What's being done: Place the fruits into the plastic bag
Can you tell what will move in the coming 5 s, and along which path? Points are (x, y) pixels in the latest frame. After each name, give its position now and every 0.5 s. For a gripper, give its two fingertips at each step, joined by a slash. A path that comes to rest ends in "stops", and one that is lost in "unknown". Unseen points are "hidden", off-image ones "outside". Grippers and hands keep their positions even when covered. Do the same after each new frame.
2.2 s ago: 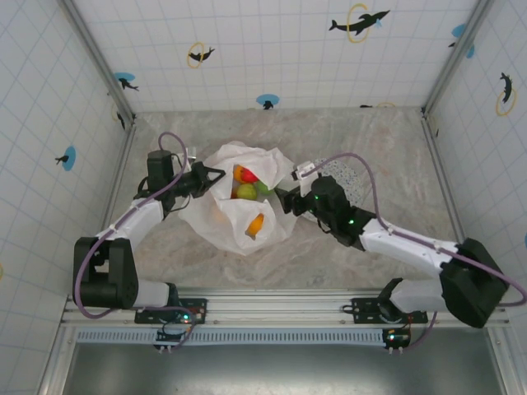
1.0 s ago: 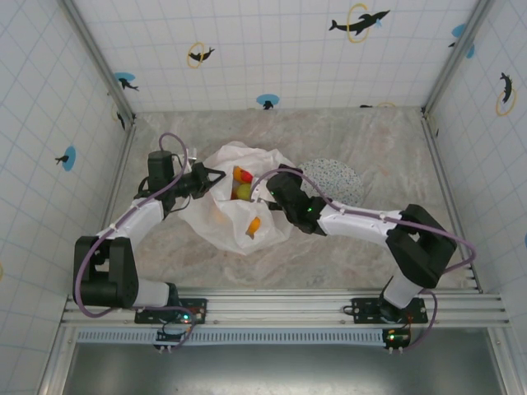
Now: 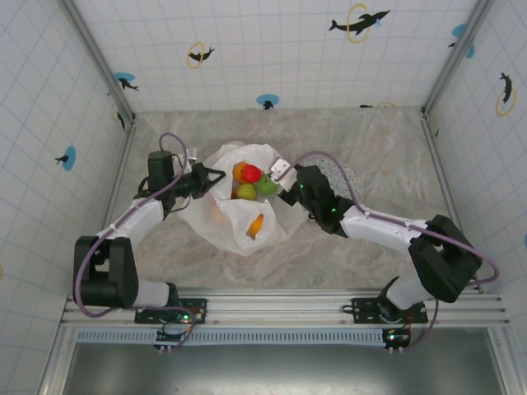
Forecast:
white plastic bag: (242, 201) (242, 200) (244, 202) (246, 202) (247, 201) (248, 201) (242, 185) (236, 170) (241, 154) (243, 148) (248, 153)
green apple: (268, 185) (266, 184) (267, 184) (268, 184) hidden (267, 183) hidden hidden hidden hidden (254, 143)
robot's left gripper: (224, 174)/(224, 174) (207, 171)/(218, 163) (204, 160)/(226, 159) (258, 194)/(279, 212) (263, 207)/(274, 224) (268, 219)/(269, 220) (245, 177)/(245, 177) (202, 139)/(202, 139) (191, 122)/(191, 122) (200, 106)/(200, 106) (213, 132)/(213, 132)
robot's right gripper: (279, 171)/(279, 171) (280, 172)/(280, 172) (282, 172)/(282, 172) (282, 172)/(282, 172) (283, 173)/(283, 173) (283, 172)/(283, 172) (284, 157)/(284, 157) (287, 122)/(287, 122) (282, 91)/(282, 91) (274, 76)/(274, 76) (277, 91)/(277, 91)

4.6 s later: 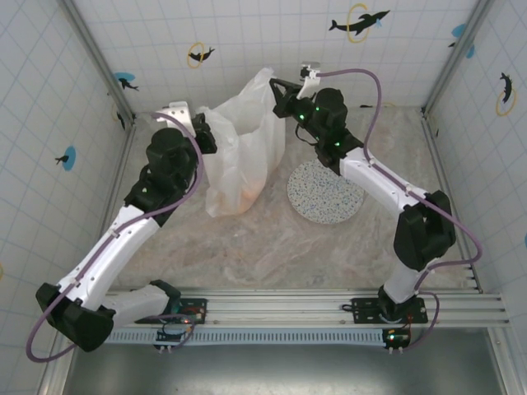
white plastic bag: (244, 147) (249, 155) stops
robot's left gripper: (203, 114)/(203, 114) (215, 132)/(215, 132) (208, 132)/(228, 133) (199, 132)/(230, 136) (177, 159)/(210, 159) (148, 192)/(175, 177) (143, 210)/(170, 197) (148, 216)/(176, 208) (151, 207)/(179, 200) stops
robot's right gripper: (273, 80)/(273, 80) (277, 92)/(277, 92) (278, 103)/(283, 103) (284, 109)/(306, 106) (314, 136)/(345, 131) (347, 177)/(378, 177) (363, 202)/(393, 206) (367, 213)/(397, 217) (367, 213)/(396, 217) (364, 205)/(393, 208) (367, 202)/(396, 207)

